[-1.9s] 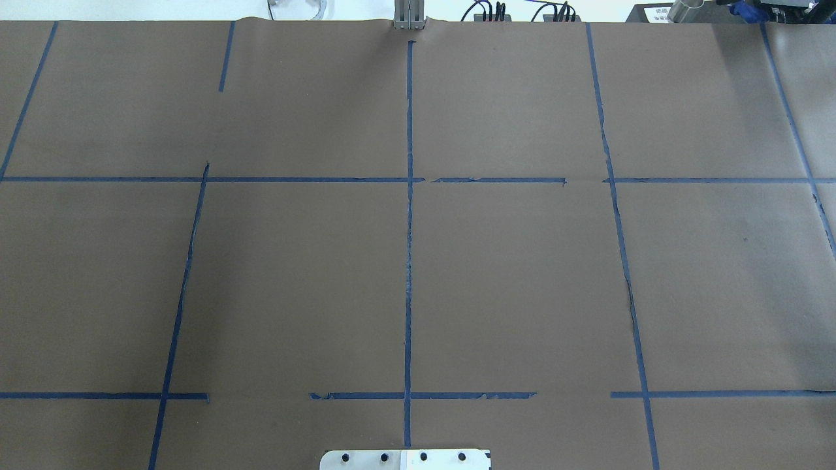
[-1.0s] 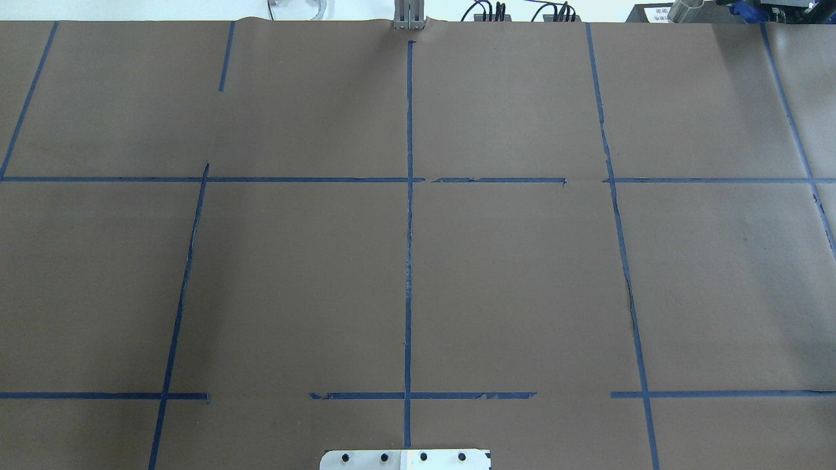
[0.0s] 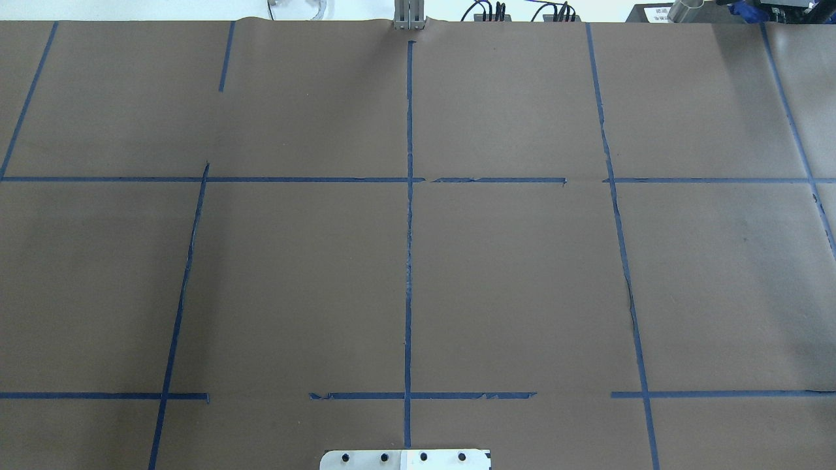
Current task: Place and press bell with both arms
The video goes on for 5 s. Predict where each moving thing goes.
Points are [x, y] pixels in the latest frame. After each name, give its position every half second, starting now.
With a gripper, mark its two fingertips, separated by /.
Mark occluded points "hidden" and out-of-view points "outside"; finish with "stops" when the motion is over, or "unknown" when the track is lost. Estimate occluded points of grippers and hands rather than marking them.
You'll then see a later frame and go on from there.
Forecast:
robot's left gripper: outside outside outside outside outside outside outside outside outside outside [23, 284]/[36, 296]

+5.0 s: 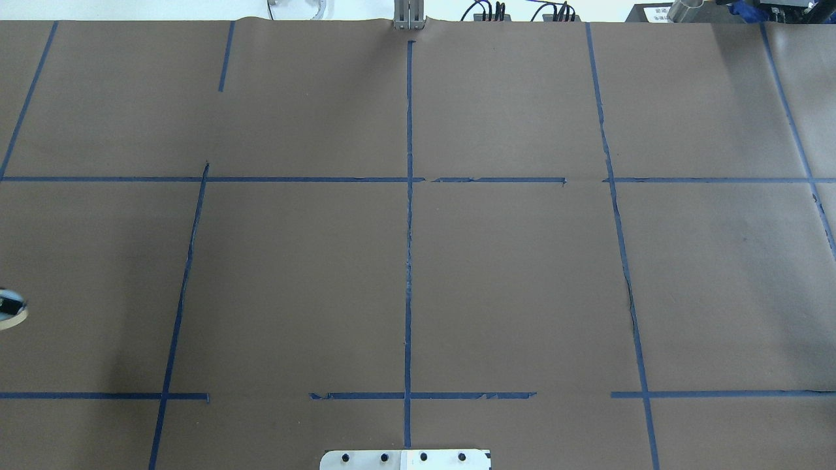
light blue bell: [5, 309] [148, 208] [235, 201] [316, 205] [397, 209] [413, 208] [415, 205] [414, 206] [415, 214] stops
robot's left gripper: [20, 286]/[34, 299] [156, 189]/[173, 196] [297, 169]/[322, 179] [390, 193]/[418, 204] [404, 196]/[432, 205] [407, 193]/[435, 202] [408, 192]/[436, 200] [403, 191]/[433, 200] [395, 187]/[438, 199] [389, 143]/[434, 152] [300, 102]/[345, 106]
robot's right gripper: outside outside outside outside outside outside outside outside outside outside [702, 180]/[749, 183]

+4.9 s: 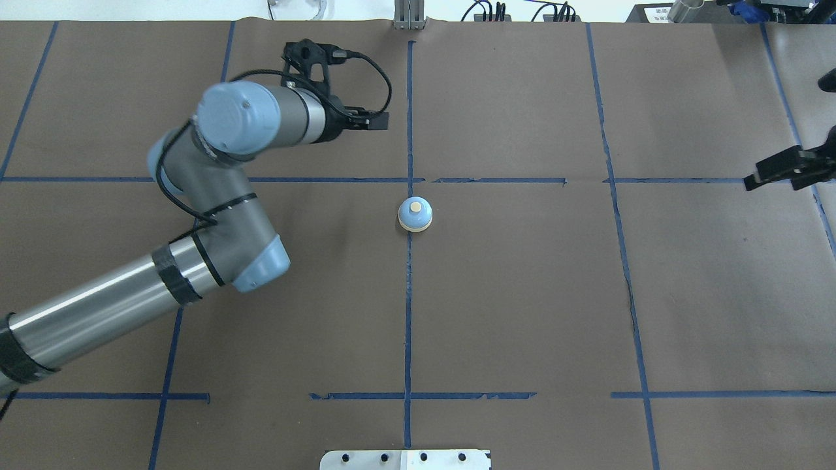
robot's left gripper: [336, 110]/[381, 115] [197, 85]/[241, 91] [93, 94]/[137, 111] [33, 98]/[79, 118] [15, 97]/[62, 118] [13, 97]/[60, 119] [13, 98]/[60, 120] [2, 115]/[49, 136] outside outside outside
robot's right gripper: [756, 187]/[803, 187] [563, 178]/[611, 189] [440, 181]/[479, 195] [424, 184]/[424, 184] [415, 199]/[415, 199] [413, 206]/[413, 206] [404, 185]/[404, 185] [495, 157]/[495, 157] [679, 129]/[684, 131] outside outside

